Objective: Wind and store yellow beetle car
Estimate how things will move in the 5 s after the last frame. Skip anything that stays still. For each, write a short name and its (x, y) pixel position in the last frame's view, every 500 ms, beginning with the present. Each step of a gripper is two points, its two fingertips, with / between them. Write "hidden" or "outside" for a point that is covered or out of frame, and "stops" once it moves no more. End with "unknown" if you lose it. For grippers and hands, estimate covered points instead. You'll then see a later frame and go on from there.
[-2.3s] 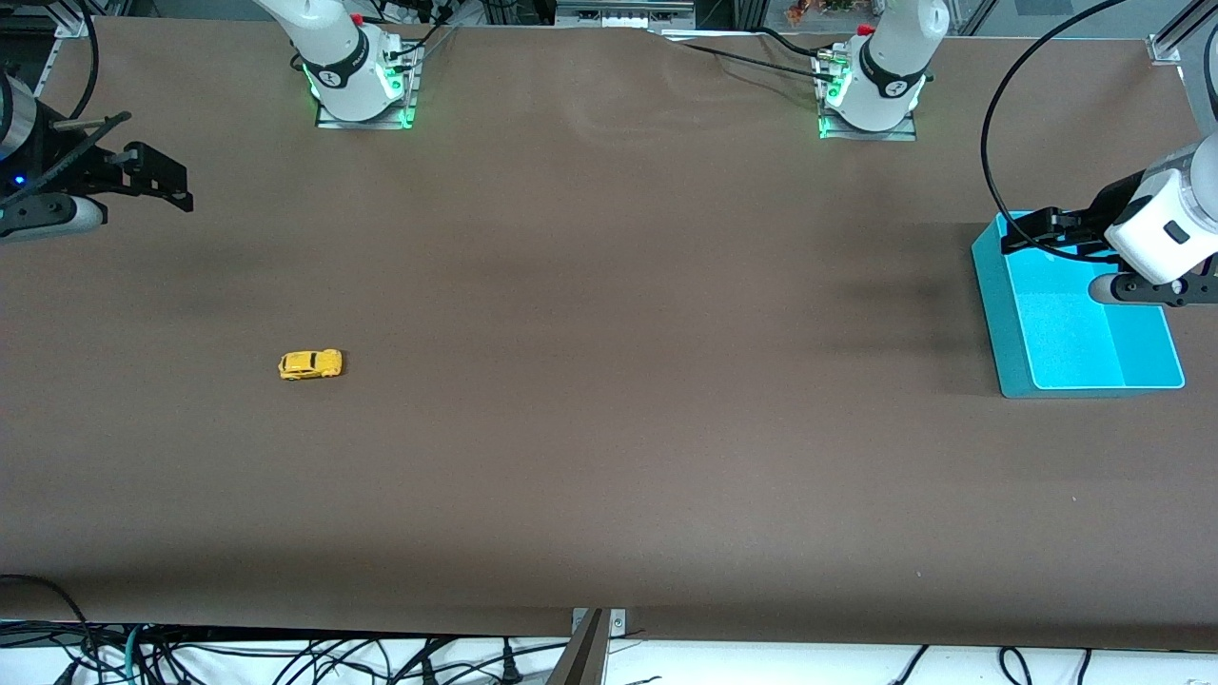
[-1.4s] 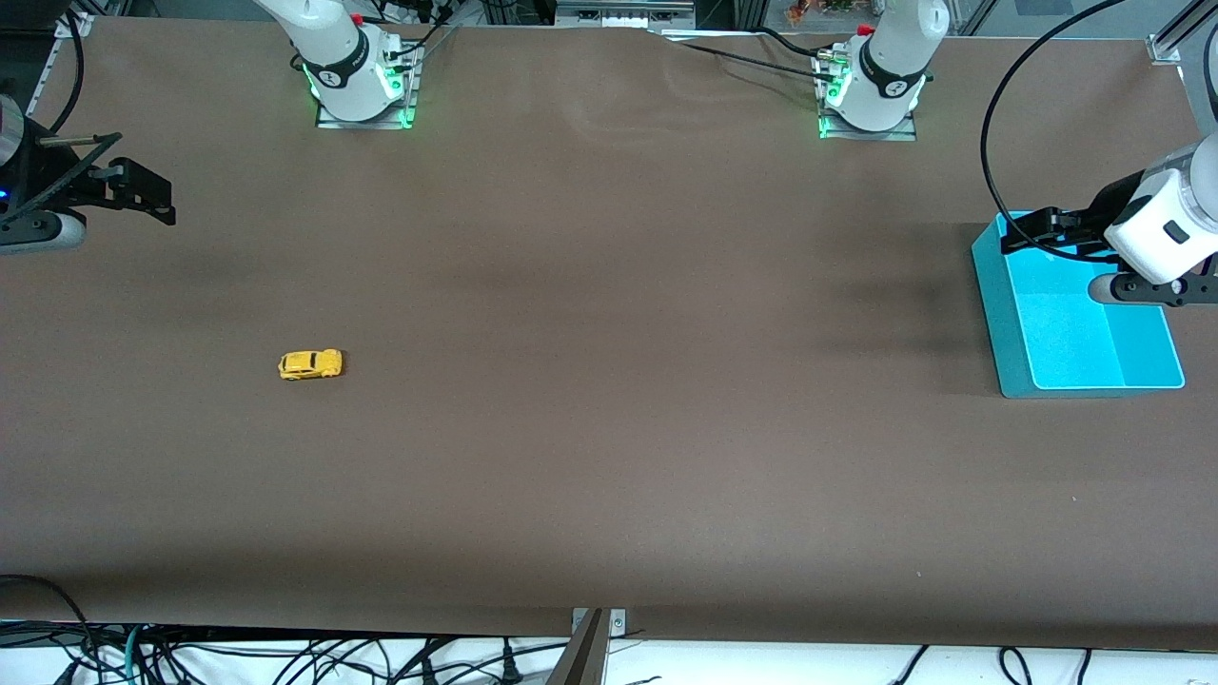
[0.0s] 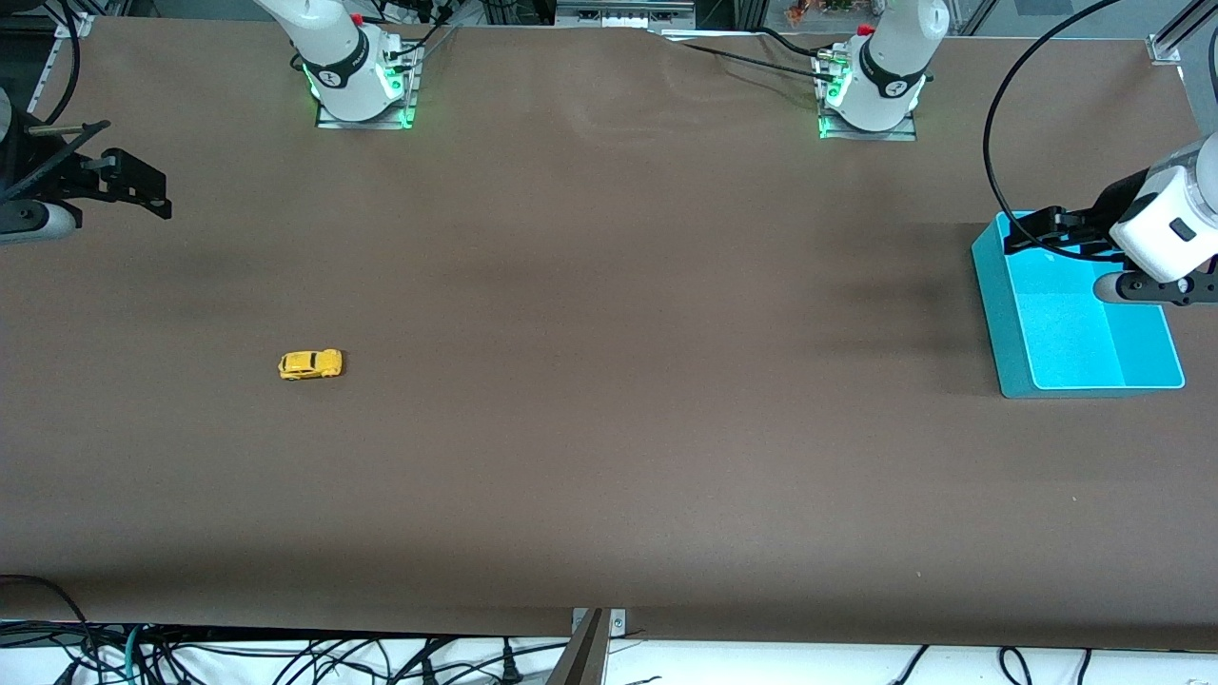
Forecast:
robot's left gripper: (1009, 245)/(1078, 248) (1008, 247)/(1076, 249) (1008, 249)/(1077, 251) (1008, 249)/(1077, 252) (1006, 249)/(1075, 253) (1008, 250)/(1077, 253) (1008, 250)/(1078, 253) (1000, 247)/(1068, 263) (989, 245)/(1054, 268) (978, 238)/(1039, 272) (976, 235)/(1025, 284)
robot's right gripper: (83, 219)/(164, 211) (86, 220)/(167, 211) (87, 221)/(167, 212) (88, 221)/(168, 212) (93, 227)/(173, 218) (114, 282)/(191, 271) (212, 341)/(268, 308) (276, 354)/(296, 304) (284, 374)/(292, 326) (299, 380)/(304, 339) (306, 371)/(308, 353)

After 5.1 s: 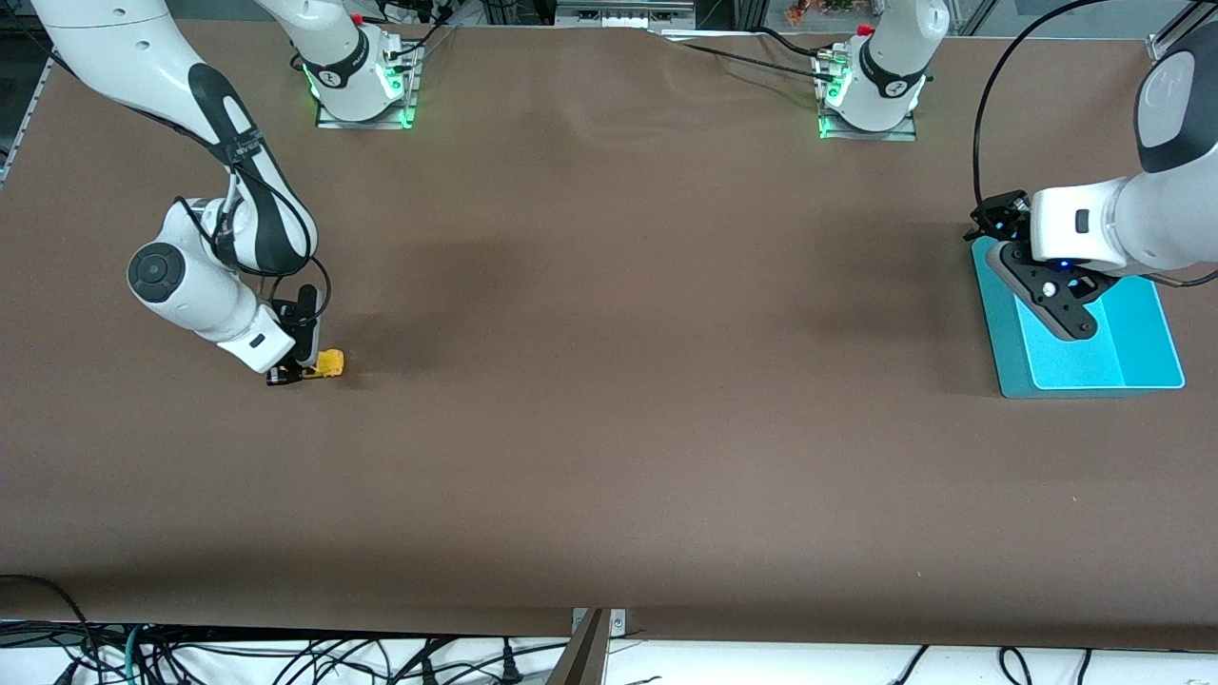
yellow toy beetle car: (312, 363) (360, 363) (384, 356) (377, 354) (317, 360) (284, 361) (294, 362) (411, 363) (619, 365) (839, 368) (965, 369)
robot's left gripper: (974, 235)/(1020, 286) (956, 236)/(995, 290) (944, 242)/(974, 301) (943, 256)/(967, 316) (945, 258)/(968, 319) (941, 264)/(958, 325) (936, 267)/(948, 327) (934, 264)/(944, 323) (933, 271)/(941, 327) (925, 276)/(932, 329) (949, 302)/(959, 354)
robot's right gripper: (308, 372)/(310, 353) (353, 374)/(354, 355) (381, 364)/(383, 345) (376, 362)/(377, 344) (313, 368)/(314, 349) (265, 369)/(268, 350) (270, 371)/(274, 348) (284, 395)/(286, 346) (230, 394)/(237, 338) (219, 382)/(230, 324) (172, 372)/(210, 314)

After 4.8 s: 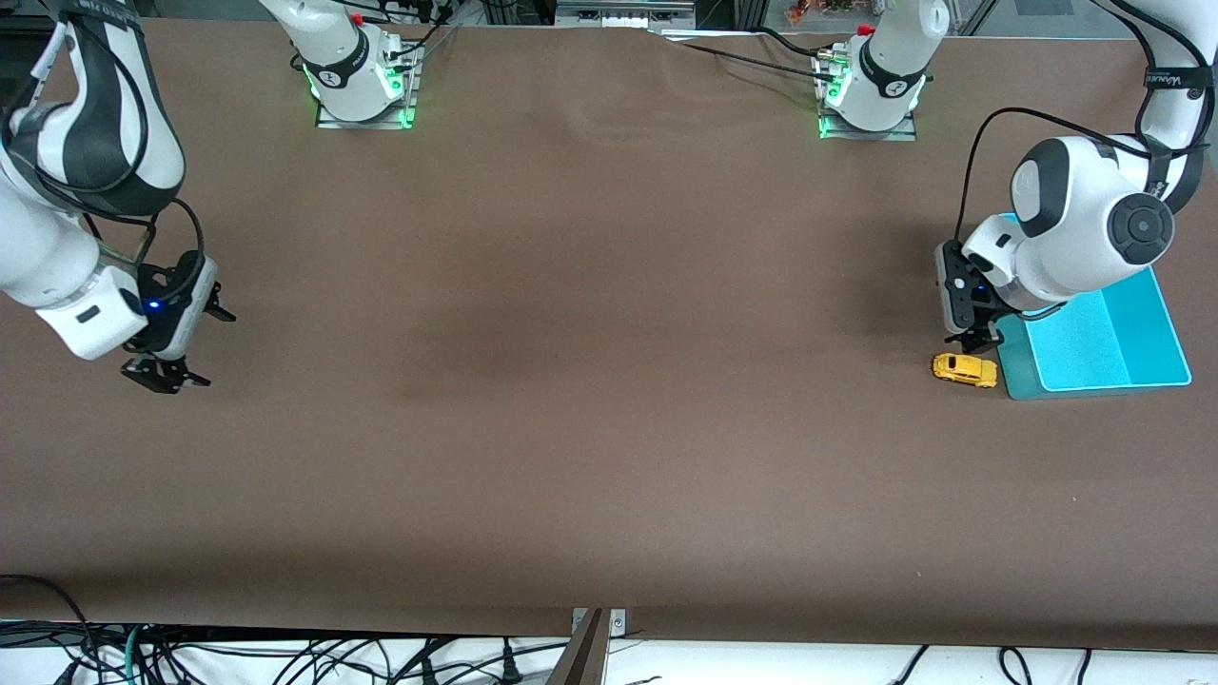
yellow toy beetle car: (965, 369) (965, 369) (965, 369) (965, 369) (965, 371) (968, 362) (981, 345) (1018, 321) (1055, 297) (1061, 293) (1051, 300)
robot's left gripper: (942, 286)/(950, 339) (948, 315)/(958, 365) (965, 329)/(979, 377) (959, 337)/(971, 384) (957, 352)/(963, 384) (941, 356)/(943, 380) (981, 331)/(982, 357) (1073, 295)/(1075, 321) (1081, 270)/(1086, 295) (1055, 282)/(1061, 305) (1042, 291)/(1049, 313)
robot's right gripper: (204, 381)/(227, 322) (118, 340)/(178, 288) (115, 267)/(189, 244) (121, 213)/(196, 206) (124, 216)/(197, 210) (120, 220)/(192, 214) (120, 220)/(193, 215) (126, 224)/(199, 217) stops

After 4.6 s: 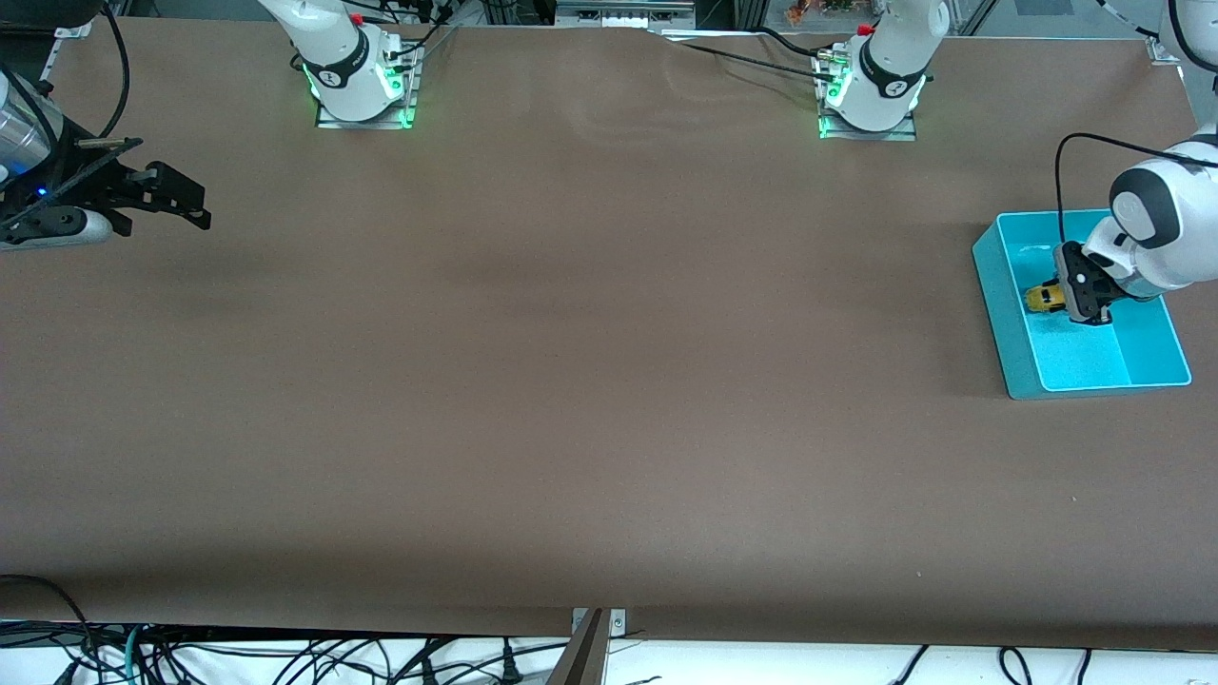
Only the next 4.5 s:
robot's left gripper: (1049, 286)/(1056, 309) (1042, 291)/(1050, 316) (1062, 279)/(1082, 326) (1068, 289)/(1113, 334) (1033, 291)/(1096, 313) (998, 278)/(1063, 281) (995, 246)/(1064, 249) (1011, 240)/(1079, 238) stops

